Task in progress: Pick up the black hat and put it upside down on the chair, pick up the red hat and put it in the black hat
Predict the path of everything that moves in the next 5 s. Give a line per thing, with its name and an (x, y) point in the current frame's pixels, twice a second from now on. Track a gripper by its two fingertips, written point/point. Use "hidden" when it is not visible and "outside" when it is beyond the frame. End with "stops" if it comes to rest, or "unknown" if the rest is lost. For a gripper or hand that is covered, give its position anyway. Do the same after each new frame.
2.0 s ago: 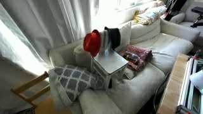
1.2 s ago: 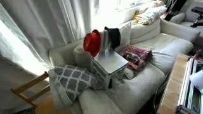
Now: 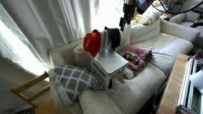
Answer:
black hat: (113, 38) (113, 38) (113, 38) (113, 38) (113, 38) (113, 38) (113, 37) (114, 37) (114, 35) (117, 29) (128, 28)
gripper: (128, 24)/(122, 31) (117, 26)/(110, 32) (115, 26)/(108, 31) (116, 26)/(108, 31) (115, 27)/(107, 33) (115, 28)/(107, 33) (114, 30)/(108, 34) (112, 33)/(110, 33) (112, 32)/(112, 32) (121, 21)/(120, 21) (132, 18)/(132, 18)

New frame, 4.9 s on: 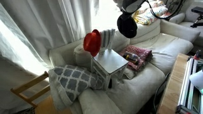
black hat: (127, 27) (130, 34) (127, 37) (123, 42) (115, 49) (108, 52) (108, 55) (110, 56) (113, 57) (114, 57) (115, 57)
gripper: (131, 17)/(130, 18) (135, 23)/(135, 24) (133, 26)/(133, 26) (129, 31)/(128, 31) (122, 39)/(122, 39) (115, 42)/(114, 42) (115, 46)/(115, 46) (122, 51)/(121, 50) (126, 52)/(121, 51) (125, 47)/(117, 44) (115, 39)/(106, 35)

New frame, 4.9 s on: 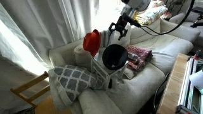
red hat: (92, 43) (92, 43) (92, 43) (89, 44) (88, 43) (92, 40) (106, 31) (110, 31) (111, 32) (112, 35) (113, 39)
gripper: (118, 40)/(110, 37) (106, 36)/(98, 33) (102, 37)/(95, 35) (97, 36)/(94, 36) (93, 35)/(93, 35) (99, 28)/(99, 28) (112, 17)/(111, 17) (113, 17)/(113, 17) (112, 18)/(111, 18) (110, 22)/(110, 22) (110, 23)/(110, 23)

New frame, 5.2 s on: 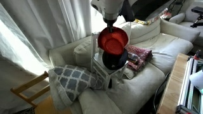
black hat: (115, 57) (115, 57) (115, 57) (114, 56) (112, 55) (116, 55) (118, 55) (118, 55) (119, 54) (120, 53) (122, 54)
red hat: (113, 41) (113, 43) (113, 44) (112, 46) (111, 49) (116, 51) (117, 52) (117, 52) (118, 51) stops
gripper: (109, 28)/(109, 28) (109, 29)/(109, 30) (107, 32)/(107, 32) (105, 37)/(106, 37) (104, 44)/(106, 46) (107, 48)/(111, 52) (105, 49)/(113, 56) (106, 49)/(115, 57) (109, 48)/(117, 54) (113, 50)/(116, 52) (113, 50)/(113, 50)

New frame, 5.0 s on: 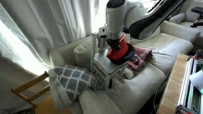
black hat: (122, 54) (125, 54) (124, 54) (124, 54) (124, 54) (124, 54) (124, 54) (125, 55) (127, 54) (123, 54) (119, 54)
red hat: (118, 49) (122, 44) (124, 43) (123, 47) (122, 48) (122, 43) (122, 45) (123, 51) (124, 52) (121, 52) (117, 52)
gripper: (113, 50)/(113, 50) (116, 43)/(116, 43) (118, 41)/(118, 42) (116, 48)/(117, 48) (115, 45)/(115, 46) (116, 40)/(116, 40) (115, 45)/(116, 45) (118, 57)/(118, 57) (121, 60)/(121, 60) (116, 57)/(117, 57) (109, 55)/(109, 56)

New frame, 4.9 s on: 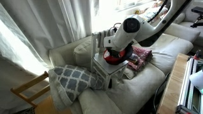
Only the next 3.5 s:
black hat: (119, 54) (117, 54) (115, 55) stops
gripper: (110, 55)/(110, 56) (105, 55)/(107, 56) (102, 47)/(108, 54) (105, 34)/(112, 42) (113, 20)/(117, 29) (117, 11)/(116, 20) (114, 1)/(111, 9) (119, 4)/(117, 11)

